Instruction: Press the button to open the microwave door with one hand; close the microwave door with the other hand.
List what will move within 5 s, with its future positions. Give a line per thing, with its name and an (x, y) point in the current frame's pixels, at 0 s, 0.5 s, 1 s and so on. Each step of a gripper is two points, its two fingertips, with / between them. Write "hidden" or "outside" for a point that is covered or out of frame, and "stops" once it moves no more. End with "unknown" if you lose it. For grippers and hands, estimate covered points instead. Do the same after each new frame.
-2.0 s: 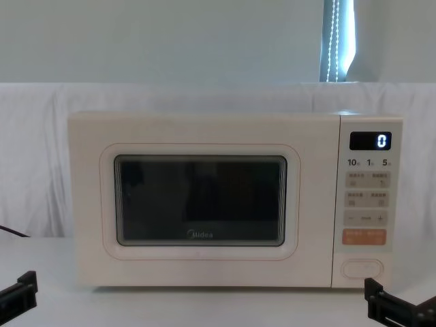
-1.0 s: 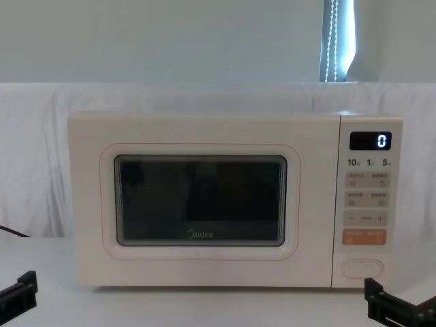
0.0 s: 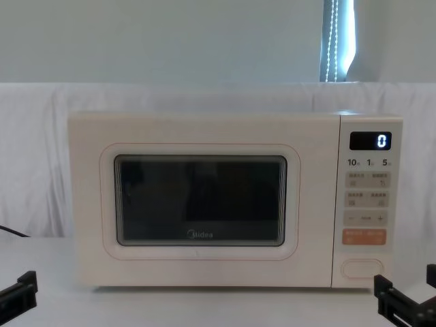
right gripper: (380, 283)/(431, 274) (399, 282)/(419, 278) (406, 281)/(416, 280) (396, 279)/(405, 277) (389, 278)/(397, 277) (387, 281)/(394, 279) (382, 282)/(389, 281) (375, 279)/(382, 278) (370, 273)/(377, 271) (366, 268)/(373, 267) (364, 267)/(371, 266)

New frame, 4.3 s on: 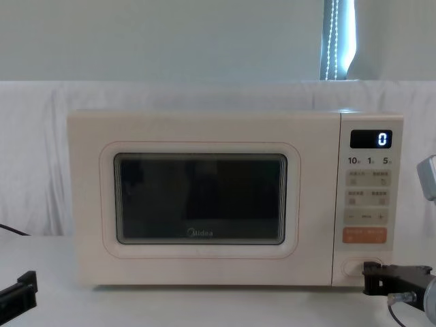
cream microwave door: (204, 200) (204, 200) (204, 200) (204, 200) (204, 200) (203, 215) (170, 223) (135, 224) (128, 224) stops
right gripper: (367, 269)/(373, 268) (365, 267)/(372, 266) (363, 265)/(370, 265) (362, 264)/(369, 263) (360, 263)/(367, 262) (358, 263)/(364, 263) (358, 266)/(365, 265) (362, 268)/(369, 267) (370, 269)/(378, 268) (381, 272)/(389, 271) (390, 275)/(397, 274)

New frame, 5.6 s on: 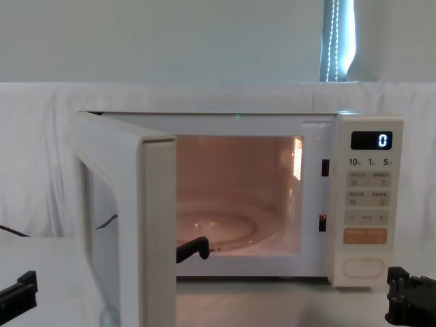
left gripper: (30, 280)/(0, 275) (30, 280)/(0, 275) (30, 280)/(0, 275) (29, 280)/(0, 275) (22, 280)/(0, 276) (6, 281)/(0, 279) outside outside outside outside (60, 166)/(51, 164)
right gripper: (392, 276)/(399, 275) (381, 275)/(403, 273) (368, 276)/(415, 272) (361, 276)/(421, 271) stops

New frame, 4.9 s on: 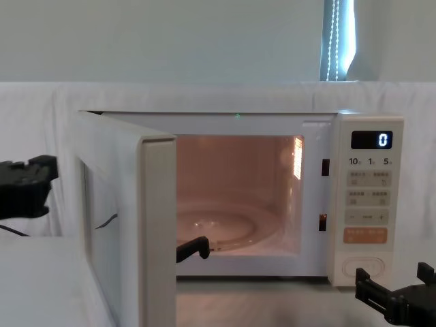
cream microwave door: (128, 224) (137, 224) (159, 224) (187, 223) (202, 220) (207, 217) (209, 213) (209, 208) (208, 204) stops
left gripper: (53, 166)/(44, 164) (85, 164)/(77, 162) (115, 157)/(107, 155) (148, 152)/(140, 151) (173, 149)/(165, 148) (188, 145)/(181, 144) (200, 140)/(192, 139) (208, 136)/(200, 136) (211, 135)/(203, 134) (214, 135)/(207, 134) (220, 135)/(212, 135)

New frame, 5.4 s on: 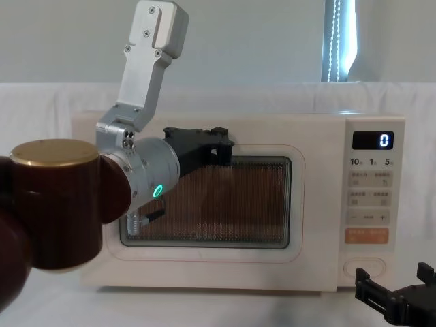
left gripper: (224, 136)/(217, 135) (227, 136)/(219, 136) (235, 136)/(228, 135) (230, 139)/(222, 138) (205, 160)/(197, 159) (160, 191)/(151, 189) (108, 221)/(99, 220) (79, 251)/(69, 250) (76, 255)/(65, 254) (82, 254)/(65, 252) (96, 255)/(53, 251)

